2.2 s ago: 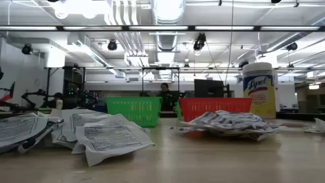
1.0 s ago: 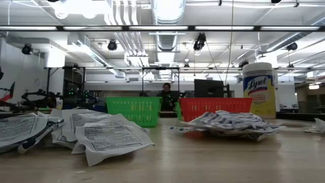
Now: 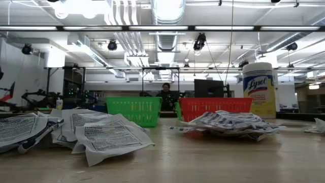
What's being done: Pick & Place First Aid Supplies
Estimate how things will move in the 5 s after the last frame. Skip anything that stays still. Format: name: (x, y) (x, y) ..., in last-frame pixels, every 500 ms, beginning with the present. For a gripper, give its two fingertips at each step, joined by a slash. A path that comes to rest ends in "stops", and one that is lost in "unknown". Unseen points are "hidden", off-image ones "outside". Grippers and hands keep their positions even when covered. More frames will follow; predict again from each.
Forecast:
robot's left gripper: outside outside (85, 4)/(85, 4) (75, 10)/(75, 10) (76, 26)/(76, 26) (76, 25)/(76, 25) outside (90, 20)/(90, 20) (85, 21)/(85, 21) (83, 47)/(83, 47) (72, 54)/(72, 54)
robot's right gripper: outside outside (267, 7)/(266, 8) (266, 11)/(265, 12) (263, 13)/(262, 15) (245, 6)/(244, 8) outside stops

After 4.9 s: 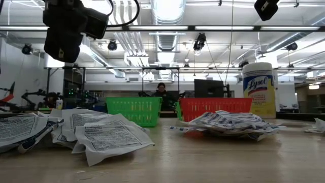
robot's left gripper: (73, 53)/(73, 53) (70, 64)/(70, 64) (68, 73)/(68, 73) (56, 89)/(63, 82) (78, 84)/(87, 73) (90, 74)/(100, 64) (88, 82)/(99, 75) (92, 87)/(103, 82) (89, 95)/(99, 91) stops

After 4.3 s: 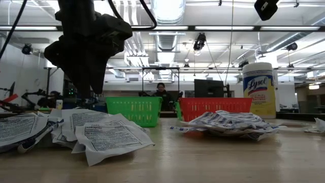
robot's left gripper: (88, 96)/(99, 92) (89, 96)/(99, 92) (90, 95)/(100, 92) (92, 95)/(102, 92) (93, 95)/(102, 92) (100, 94)/(110, 90) (91, 101)/(101, 98) (85, 110)/(96, 108) (88, 121)/(99, 121) (87, 126)/(97, 127) (87, 126)/(96, 127)
robot's right gripper: outside outside (251, 5)/(250, 6) (256, 15)/(254, 16) (261, 29)/(260, 30) (267, 31)/(265, 32) (265, 45)/(264, 46) stops

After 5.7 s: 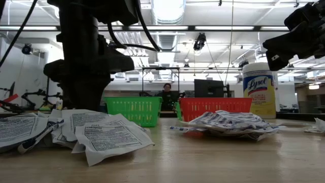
robot's left gripper: (89, 119)/(93, 120) (92, 119)/(94, 119) (88, 121)/(91, 121) (88, 125)/(91, 125) (89, 126)/(89, 126) (87, 112)/(87, 112) (94, 111)/(94, 111) (84, 113)/(95, 112) (79, 127)/(90, 126) (84, 130)/(84, 130) (76, 115)/(76, 115)

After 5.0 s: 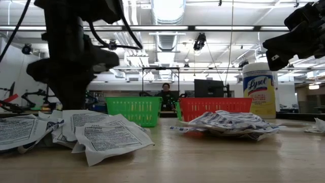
white first aid packet: hidden (94, 72) (130, 45) (147, 47) (146, 62) (146, 81) (144, 96) (142, 107) (142, 113) (142, 120) (142, 121)
robot's left gripper: (76, 115)/(76, 115) (84, 67)/(84, 67) (138, 42)/(138, 42) (149, 47)/(149, 47) (143, 58)/(143, 58) (145, 80)/(145, 80) (144, 96)/(144, 96) (141, 104)/(141, 104) (143, 108)/(143, 108) (144, 110)/(144, 110) (141, 109)/(146, 109)

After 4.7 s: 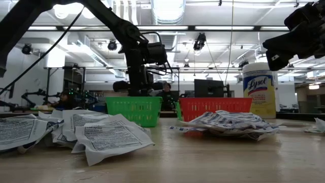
robot's left gripper: (143, 110)/(144, 110) (141, 105)/(148, 105) (135, 87)/(142, 87) (116, 76)/(124, 75) (99, 76)/(110, 73) (82, 76)/(94, 72) (58, 91)/(72, 87) (25, 106)/(36, 103) (41, 111)/(49, 106) (44, 115)/(50, 111) (44, 118)/(47, 115)

